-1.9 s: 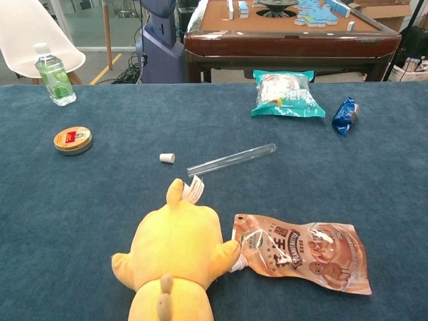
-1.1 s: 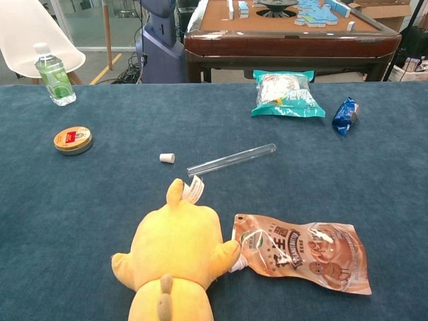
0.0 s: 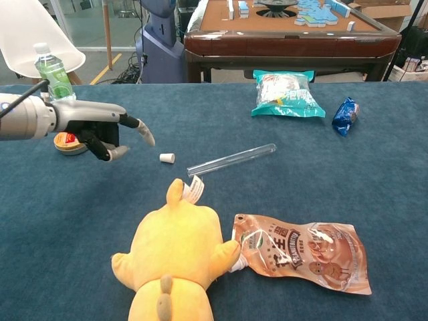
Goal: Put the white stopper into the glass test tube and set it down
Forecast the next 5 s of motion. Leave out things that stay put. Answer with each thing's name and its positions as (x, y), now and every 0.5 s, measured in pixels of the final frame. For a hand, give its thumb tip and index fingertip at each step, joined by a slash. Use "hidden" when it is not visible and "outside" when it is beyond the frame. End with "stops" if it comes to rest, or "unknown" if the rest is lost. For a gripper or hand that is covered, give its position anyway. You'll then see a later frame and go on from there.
white stopper: (167, 158) (167, 158) (167, 158) (165, 157) (158, 156) (152, 156) stops
left robot hand: (128, 148)/(153, 145) (152, 156)/(175, 151) (165, 159)/(187, 154) (157, 162)/(178, 157) (145, 161)/(167, 154) (135, 158)/(158, 151) (131, 151)/(154, 146) (143, 151)/(157, 140) (151, 152)/(161, 141) (151, 155)/(159, 146) (150, 156)/(157, 148)

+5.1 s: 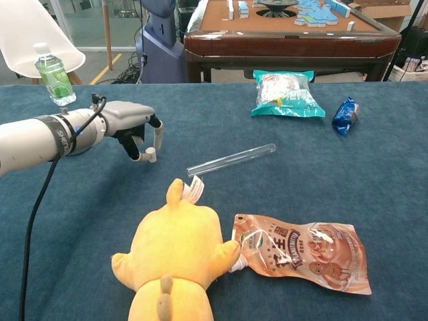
white stopper: (151, 154) (151, 154) (151, 154) (146, 148) (131, 132) (114, 123) (105, 122) (98, 126) (92, 128) (90, 129) (88, 130)
left robot hand: (150, 156)/(157, 148) (151, 157)/(156, 149) (151, 156)/(156, 150) (147, 149)/(151, 143) (131, 132)/(136, 126) (114, 124)/(120, 117) (106, 123)/(111, 116) (98, 127)/(104, 120) (92, 128)/(98, 122) (91, 130)/(96, 123) (88, 130)/(94, 124)
right robot hand: outside outside outside outside (427, 122)/(421, 95) (344, 131)/(322, 107) (273, 148)/(254, 130) (253, 160)/(242, 149) (237, 164)/(229, 154) (235, 165)/(232, 158) (237, 164)/(235, 159)

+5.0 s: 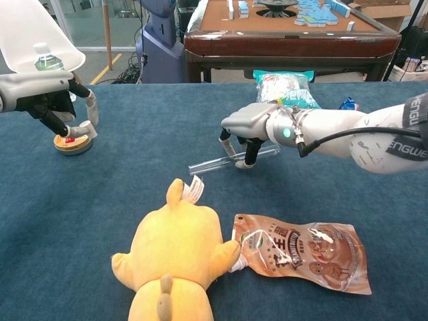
white stopper: (88, 130) (80, 95) (93, 67) (123, 54) (146, 54) (156, 59) (162, 63) (152, 70) (160, 96) (193, 136) (198, 157)
glass test tube: (234, 160) (226, 129) (227, 106) (217, 102) (206, 105) (203, 107) (201, 109) (200, 106) (216, 116) (246, 140) (249, 157)
left robot hand: (88, 130)/(94, 124) (79, 94)/(85, 89) (90, 65)/(97, 60) (120, 52)/(127, 47) (144, 52)/(150, 46) (154, 56)/(160, 51) (160, 60)/(165, 55) (163, 64)/(166, 58) (148, 74)/(162, 51) (116, 93)/(133, 69) (111, 101)/(128, 75)
right robot hand: (237, 164)/(235, 159) (228, 135)/(227, 130) (230, 115)/(229, 108) (221, 112)/(221, 106) (209, 115)/(210, 110) (206, 117)/(207, 111) (203, 116)/(204, 111) (201, 111)/(202, 106) (217, 120)/(218, 114) (246, 144)/(245, 138) (248, 161)/(247, 155)

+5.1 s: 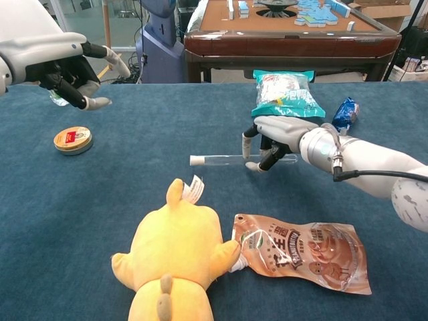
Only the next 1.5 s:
white stopper: (197, 160) (198, 156) (198, 148) (198, 146)
glass test tube: (248, 160) (246, 154) (244, 146) (244, 144)
left robot hand: (111, 102)/(128, 76) (114, 100)/(131, 74) (78, 94)/(95, 68) outside
right robot hand: (247, 165)/(246, 159) (248, 163)/(241, 146) (294, 115)/(283, 95) outside

